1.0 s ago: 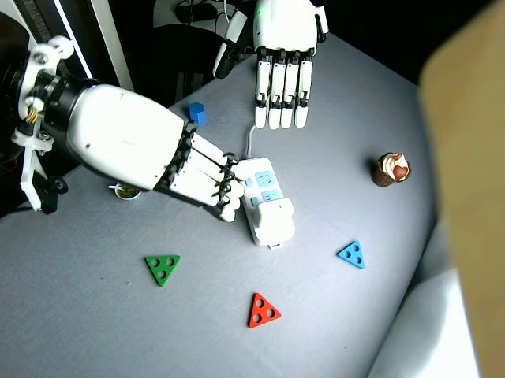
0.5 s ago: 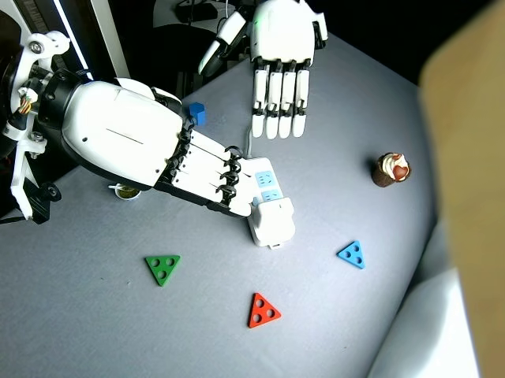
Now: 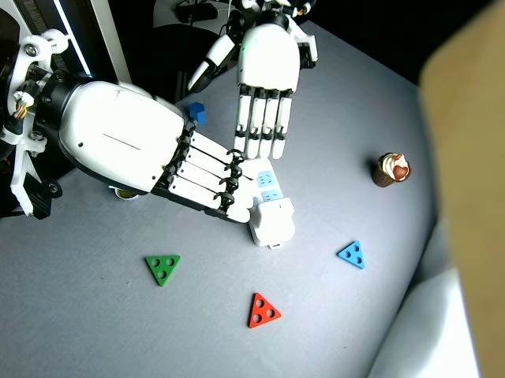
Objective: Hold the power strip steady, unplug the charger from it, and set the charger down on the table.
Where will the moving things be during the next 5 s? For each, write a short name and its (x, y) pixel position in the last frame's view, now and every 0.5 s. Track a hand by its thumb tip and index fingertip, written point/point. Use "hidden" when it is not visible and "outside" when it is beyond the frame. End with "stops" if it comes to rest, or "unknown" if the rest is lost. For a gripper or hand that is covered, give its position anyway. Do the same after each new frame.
left robot hand: (185, 126)/(252, 178) (180, 136)/(252, 183) (170, 150)/(249, 197) (180, 164)/(247, 215) (200, 180)/(261, 230) (226, 190)/(280, 237) (245, 196)/(292, 238) (257, 198)/(297, 238) (261, 201)/(287, 235) (263, 200)/(286, 230) (264, 198)/(286, 225)
right robot hand: (193, 89)/(239, 155) (194, 103)/(236, 167) (202, 120)/(244, 180) (202, 126)/(244, 184) (202, 129)/(243, 187) stops

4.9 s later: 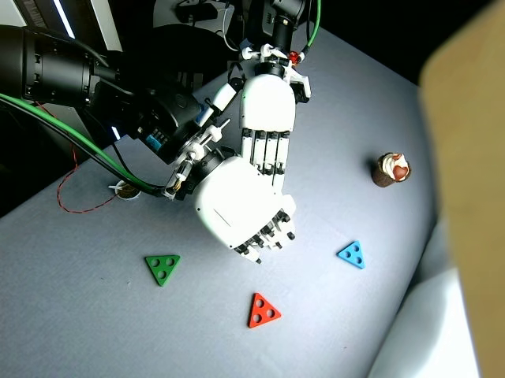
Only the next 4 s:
white charger: (278, 210) hidden hidden (238, 216) (232, 222) stops
left robot hand: (264, 199)/(285, 227) (264, 193)/(290, 216) (242, 199)/(276, 218) (228, 209)/(267, 208) (218, 220)/(266, 202) (203, 192)/(251, 191) (174, 170)/(223, 175) (153, 150)/(200, 161) (144, 135)/(189, 151)
right robot hand: (201, 130)/(244, 187) (200, 131)/(245, 187) (200, 131)/(245, 187) (200, 131)/(244, 187) (200, 131)/(244, 187) (199, 129)/(243, 187) (195, 123)/(239, 184) (195, 112)/(242, 177) (201, 95)/(255, 165)

